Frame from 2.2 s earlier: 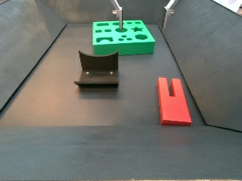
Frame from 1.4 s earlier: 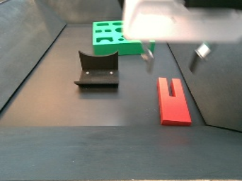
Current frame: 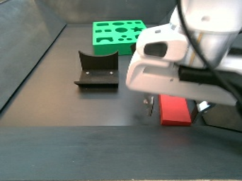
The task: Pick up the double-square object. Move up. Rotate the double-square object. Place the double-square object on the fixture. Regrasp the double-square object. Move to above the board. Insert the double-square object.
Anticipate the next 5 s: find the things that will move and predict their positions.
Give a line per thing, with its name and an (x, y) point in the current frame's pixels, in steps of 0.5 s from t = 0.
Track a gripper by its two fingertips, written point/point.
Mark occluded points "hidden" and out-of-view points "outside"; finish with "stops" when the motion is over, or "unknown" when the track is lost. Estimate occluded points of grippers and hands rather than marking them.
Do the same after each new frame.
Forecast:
red double-square slotted block: (174, 101) (173, 101) (174, 101) (176, 101) (178, 101) (179, 101) (180, 101) (183, 91) (161, 62) (159, 60) (159, 58)
gripper: (152, 114)/(190, 120) (151, 116)/(187, 120) (151, 113)/(186, 115) (163, 113)/(197, 114) (169, 106)/(183, 107) (170, 107)/(184, 107) (170, 106)/(184, 106) (172, 96)/(187, 97) (152, 68)/(166, 70) (148, 61)/(162, 64) (149, 60)/(162, 65)

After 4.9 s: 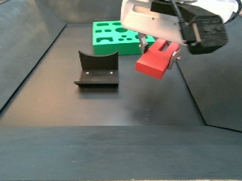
red double-square slotted block: (158, 58) (161, 58) (164, 59) (167, 60) (167, 62) (166, 64) (165, 65) (164, 65) (163, 65) (160, 74) (157, 83)
gripper: (149, 61)/(162, 65) (150, 60)/(161, 66) (152, 59)/(159, 67) (154, 59)/(157, 67) (157, 59)/(154, 67) (159, 60)/(152, 66) (161, 61)/(150, 65) (162, 62)/(149, 63) (163, 63)/(149, 63) (160, 76)/(147, 76) (162, 87)/(140, 87)

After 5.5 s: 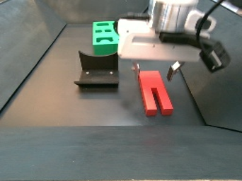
gripper: (166, 79)/(138, 78) (170, 63)/(140, 62) (170, 58)/(142, 62) (167, 57)/(145, 66) (162, 55)/(150, 68) (157, 54)/(156, 70) (152, 53)/(162, 70) (148, 54)/(167, 70) (144, 55)/(171, 68) (142, 57)/(173, 66) (141, 59)/(172, 63)

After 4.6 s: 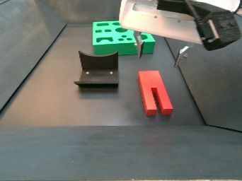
red double-square slotted block: (155, 92) (155, 92) (155, 92) (155, 92) (155, 90) (157, 84) (160, 71) (163, 54) (167, 36) (150, 37) (132, 41)
gripper: (141, 57)/(173, 65) (141, 60)/(172, 62) (141, 67)/(171, 68) (139, 80)/(167, 82) (143, 87)/(160, 88) (146, 79)/(159, 80) (148, 68)/(161, 69) (150, 50)/(165, 51) (154, 30)/(171, 32) (139, 36)/(154, 37) (123, 39)/(138, 40)

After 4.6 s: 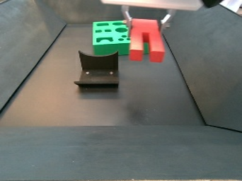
red double-square slotted block: (146, 39) (128, 42) (111, 27) (100, 19) (99, 17) (101, 17) (101, 34) (100, 49) (100, 54) (99, 57) (99, 57)
gripper: (136, 36)/(151, 38) (120, 39)/(135, 41) (106, 35)/(120, 36) (91, 15)/(105, 16) (92, 12)/(106, 12) (93, 10)/(106, 10) (94, 24)/(107, 23) (95, 43)/(107, 43) (86, 33)/(113, 33) (82, 8)/(112, 9) outside

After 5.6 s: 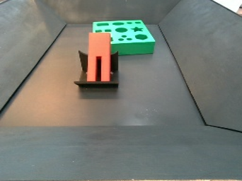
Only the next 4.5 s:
red double-square slotted block: (99, 57) (99, 57) (99, 57) (99, 57) (99, 57) (99, 57) (99, 57) (99, 57) (100, 50) (105, 32)
gripper: outside outside outside outside outside outside (82, 19)/(112, 17) (84, 38)/(112, 36) (93, 42)/(105, 42) (101, 19)/(113, 20)

